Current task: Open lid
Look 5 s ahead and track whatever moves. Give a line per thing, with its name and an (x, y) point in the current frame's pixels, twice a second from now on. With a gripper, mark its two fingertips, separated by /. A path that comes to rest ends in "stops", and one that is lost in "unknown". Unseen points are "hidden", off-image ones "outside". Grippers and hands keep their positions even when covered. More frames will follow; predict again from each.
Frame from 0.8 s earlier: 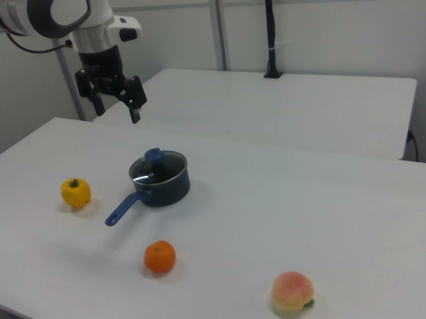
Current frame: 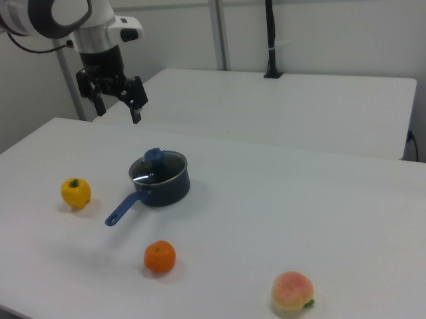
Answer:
glass lid with blue knob: (158, 166) (158, 166) (158, 166) (158, 166) (158, 166) (158, 166) (158, 166) (158, 166) (159, 167) (159, 164) (159, 152)
gripper: (137, 121)/(105, 115) (135, 126)/(103, 119) (137, 133)/(106, 128) (149, 133)/(123, 126) (159, 139)/(134, 132) (159, 145)/(138, 140) (162, 155)/(143, 148) (165, 161)/(149, 154) (163, 161)/(151, 156) (163, 161)/(151, 156) (161, 147)/(149, 142)

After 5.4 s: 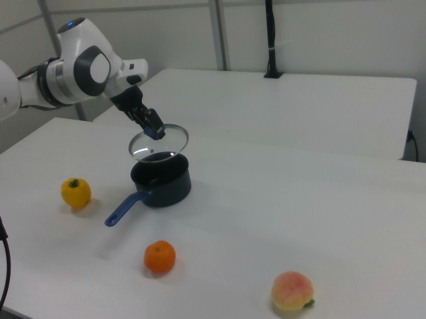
glass lid with blue knob: (158, 143) (164, 159) (169, 175) (182, 194) (199, 214) (207, 226) (207, 231) (207, 235) stops
gripper: (162, 136)/(150, 131) (164, 124)/(148, 120) (178, 145)/(156, 144) (195, 185)/(171, 184) (212, 203)/(190, 202) (219, 218)/(197, 218) (217, 226)/(196, 225) (219, 226)/(191, 222) (205, 193)/(175, 187) (162, 149)/(130, 142) (124, 129)/(95, 121)

